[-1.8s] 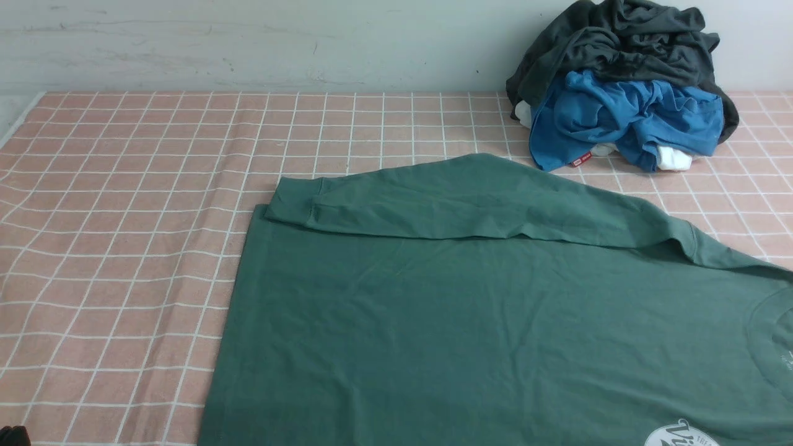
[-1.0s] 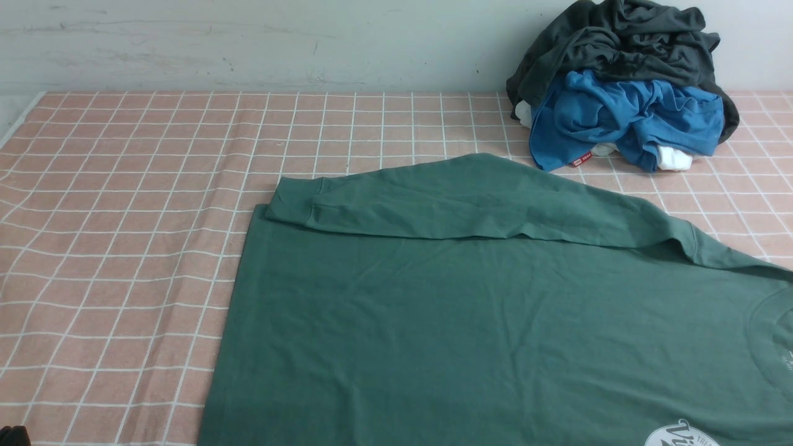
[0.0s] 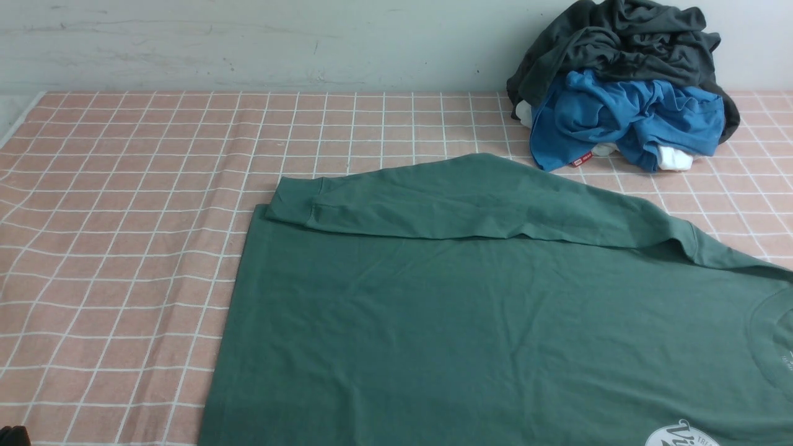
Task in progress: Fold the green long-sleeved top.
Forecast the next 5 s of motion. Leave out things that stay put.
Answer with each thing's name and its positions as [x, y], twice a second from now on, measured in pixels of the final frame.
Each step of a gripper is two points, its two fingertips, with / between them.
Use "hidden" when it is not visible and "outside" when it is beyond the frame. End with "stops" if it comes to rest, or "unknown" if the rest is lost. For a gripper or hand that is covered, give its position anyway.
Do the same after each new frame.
robot's left gripper: [22, 443]/[22, 443] [55, 442]/[55, 442] [88, 423]/[88, 423] [77, 381]/[77, 381] outside outside outside [308, 288]/[310, 291] [296, 276]/[300, 281] [266, 221]/[297, 239] [274, 190]/[304, 198]
robot's right gripper: outside outside outside outside outside outside [742, 445]/[742, 445] [760, 427]/[766, 424] [763, 413]/[771, 410] [726, 371]/[739, 366] [696, 306]/[709, 301]

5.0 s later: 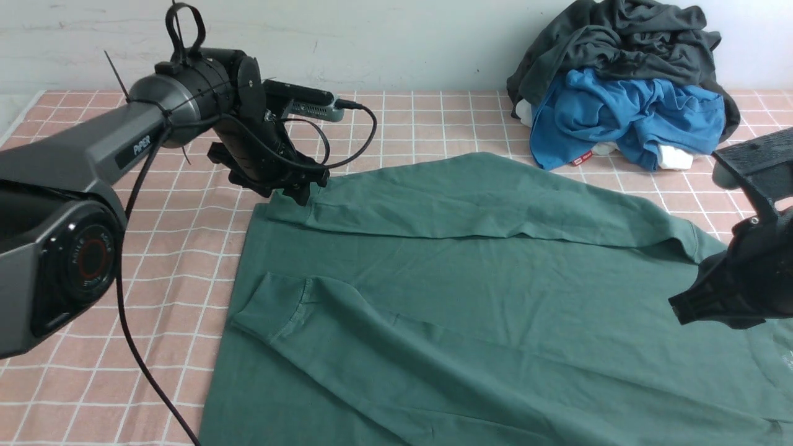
green long-sleeved top: [498, 325] [498, 325] [497, 327] [497, 334] [499, 341] stops
robot's left gripper: [274, 190]/[304, 198] [291, 200]/[295, 201] [293, 160]/[296, 160] [257, 275]/[260, 275] [223, 427]/[246, 429] outside outside outside outside outside outside
robot's right gripper: [696, 306]/[709, 301] [695, 306]/[709, 301] [700, 300]/[714, 294] [727, 273]/[743, 268] [698, 342]/[712, 335] [709, 405]/[722, 394] [739, 402]/[753, 390] stops

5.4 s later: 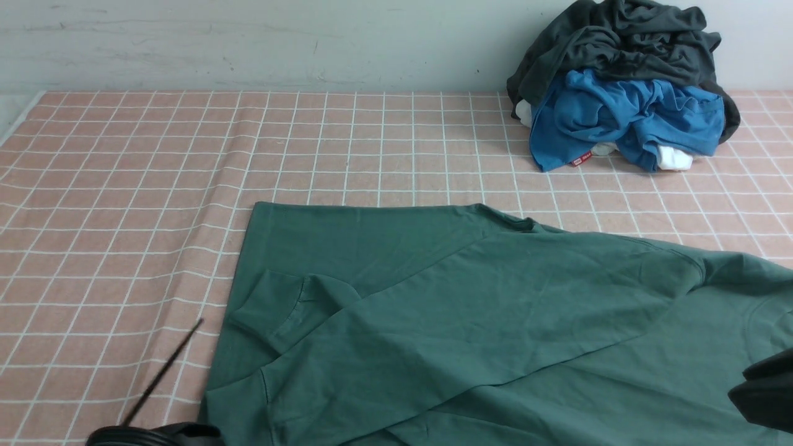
green long-sleeved top: [499, 341] [487, 344] [487, 344] [487, 344] [474, 331] [472, 298] [483, 282] [492, 282] [492, 282] [488, 280] [486, 279]
robot's left gripper: outside outside outside outside outside [219, 211]/[220, 213] [248, 202]/[249, 203] [218, 182]/[248, 198] [251, 207]/[268, 215] [274, 221]/[274, 221] [293, 248]/[293, 248]
robot's right gripper: [745, 400]/[757, 385] outside outside outside [677, 430]/[676, 427] [676, 245]/[676, 243] [632, 221]/[632, 219] [636, 198]/[658, 184] [541, 244]/[552, 238] [654, 155]/[668, 151] outside

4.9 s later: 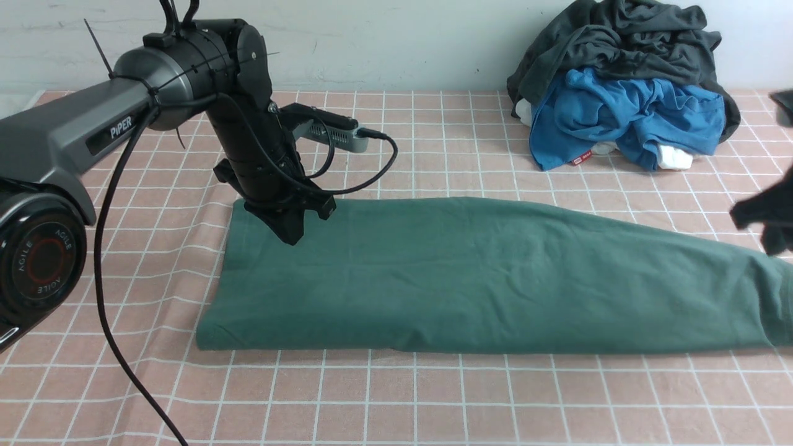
green long-sleeved top: [486, 279] [486, 279] [486, 279] [525, 265] [460, 266] [427, 278] stops
robot's left gripper: [294, 239]/[294, 239] [308, 257]/[309, 257] [308, 257]/[308, 257] [257, 171]/[257, 171] outside [64, 115]/[64, 115] outside outside stops
robot's right gripper: [775, 249]/outside [789, 326]/outside [792, 318]/outside outside [482, 124]/[485, 123] [298, 257]/[308, 253] [391, 263]/[421, 240] [564, 176]/[573, 169] outside outside outside

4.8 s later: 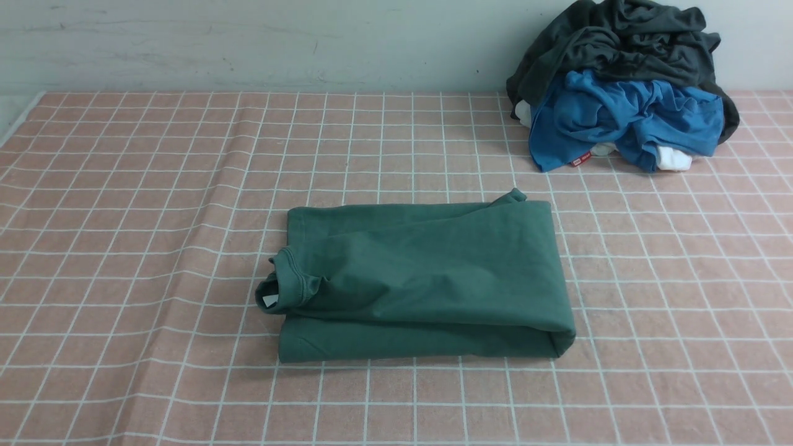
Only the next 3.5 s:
robot's left gripper: outside outside outside outside outside outside [30, 440]/[30, 440] [9, 441]/[9, 441]

